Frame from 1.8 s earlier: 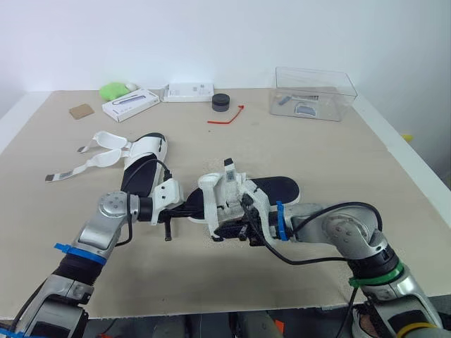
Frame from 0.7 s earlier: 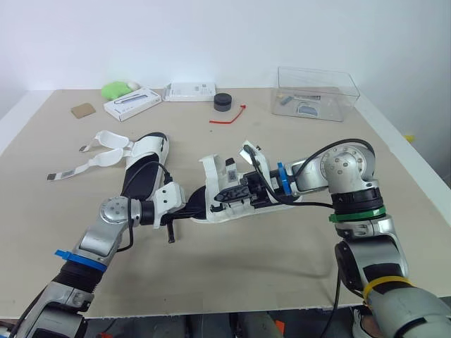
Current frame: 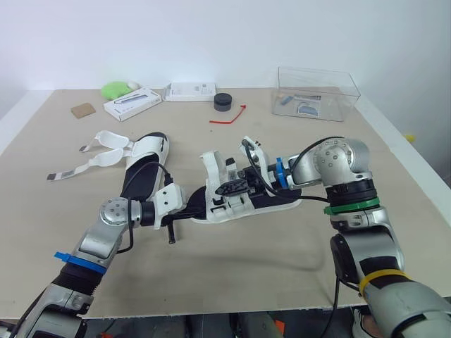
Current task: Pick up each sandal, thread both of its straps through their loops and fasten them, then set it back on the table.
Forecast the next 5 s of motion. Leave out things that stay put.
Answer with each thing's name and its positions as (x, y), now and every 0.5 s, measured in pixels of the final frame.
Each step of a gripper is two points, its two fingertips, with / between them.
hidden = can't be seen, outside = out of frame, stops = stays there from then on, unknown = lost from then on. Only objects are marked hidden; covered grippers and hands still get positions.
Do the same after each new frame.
right gripper: (215, 191)/(215, 193) (212, 197)/(212, 199) (213, 197)/(213, 199) (214, 197)/(214, 199) (215, 198)/(215, 201) (217, 201)/(218, 204) (219, 204)/(220, 207) (220, 204)/(221, 207) (219, 201)/(221, 203) (219, 197)/(220, 199) (228, 187)/(223, 197)

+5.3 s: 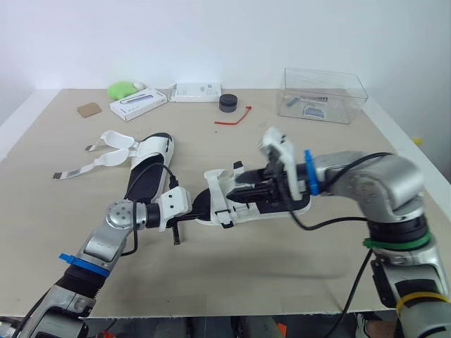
black and white sandal: (249, 200) (246, 199) (240, 192) (240, 196) stops
right gripper: (235, 180)/(225, 196) (240, 218)/(228, 234) (227, 210)/(214, 225) (231, 243)/(228, 249) (236, 262)/(235, 271) (240, 250)/(230, 239) (235, 238)/(224, 215) (223, 236)/(218, 225) (216, 226)/(214, 224) (214, 205)/(212, 205) (212, 184)/(210, 187)

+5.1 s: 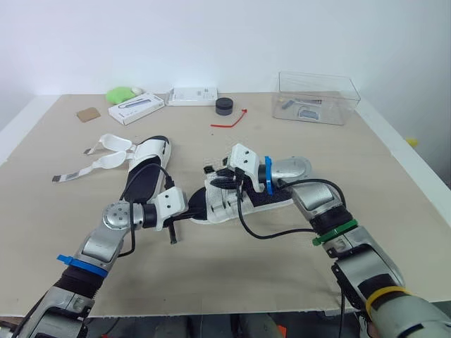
black and white sandal: (242, 196) (242, 196) (243, 196) (241, 197) (234, 199) (228, 201) (227, 193) (255, 180) (301, 165) (301, 168) (296, 168)
left gripper: (206, 211)/(204, 215) (206, 211)/(205, 215) (206, 211)/(205, 215) (202, 209)/(202, 218) (192, 206)/(195, 228) (182, 203)/(188, 237) (180, 199)/(189, 234) (185, 198)/(194, 232) (194, 197)/(202, 232) (197, 194)/(208, 227) (199, 163)/(216, 194)
right gripper: (211, 180)/(210, 183) (211, 158)/(207, 175) (206, 166)/(205, 172) (211, 161)/(211, 170) (217, 167)/(220, 182) (222, 172)/(229, 194) (226, 170)/(229, 181) (255, 162)/(256, 167) (302, 152)/(302, 157) (304, 158)/(295, 173) (284, 147)/(276, 174)

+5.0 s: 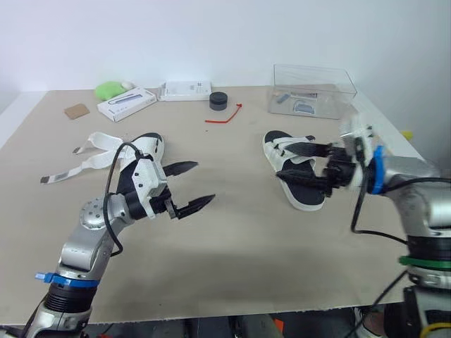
black and white sandal: (133, 167) (137, 165) (139, 164) (140, 162) (146, 165) (172, 192) (192, 214) (192, 216) (192, 212) (193, 208) (193, 207)
left gripper: (199, 163)/(216, 194) (149, 160)/(185, 171) (134, 160)/(175, 168) (137, 153)/(179, 159) (158, 161)/(165, 165) (186, 199)/(189, 203) (201, 232)/(202, 235) (198, 233)/(200, 236) (194, 228)/(199, 243) (184, 225)/(190, 264) (175, 210)/(181, 239)
right gripper: (284, 147)/(276, 174) (224, 165)/(224, 198) (212, 158)/(211, 188) (221, 144)/(216, 171) (221, 144)/(216, 171) (222, 147)/(216, 173) (225, 156)/(221, 183) (227, 173)/(230, 205) (228, 186)/(233, 215) (235, 192)/(235, 202) (232, 196)/(233, 200)

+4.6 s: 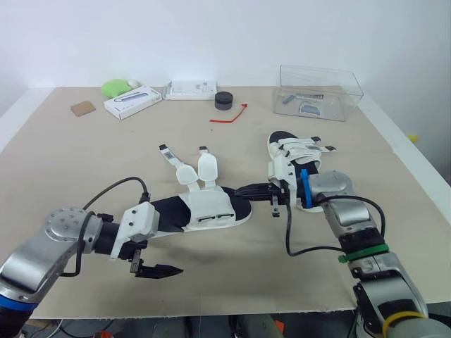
black and white sandal: (193, 208) (193, 207) (192, 206) (194, 202) (196, 200) (196, 200) (196, 200) (196, 199) (195, 198) (195, 199) (195, 202)
left gripper: (185, 230)/(184, 270) (171, 203)/(180, 227) (169, 183)/(182, 193) (190, 173)/(192, 176) (192, 170)/(193, 172) (195, 162)/(196, 164) (207, 145)/(208, 147) (206, 144)/(207, 147) (202, 146)/(203, 148) (201, 158)/(201, 159) (201, 181)/(200, 180)
right gripper: (234, 192)/(235, 195) (232, 198)/(233, 202) (230, 202)/(230, 207) stops

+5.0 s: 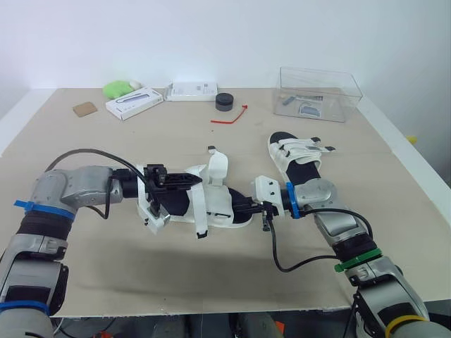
left gripper: (202, 180)/(201, 179) (190, 190)/(192, 195) (178, 200)/(183, 211) (170, 210)/(177, 223) (180, 220)/(181, 223) (192, 176)/(192, 178) (199, 196)/(199, 199) (197, 191)/(197, 193) (198, 197)/(198, 199) (200, 206)/(201, 208) (203, 216)/(203, 218)

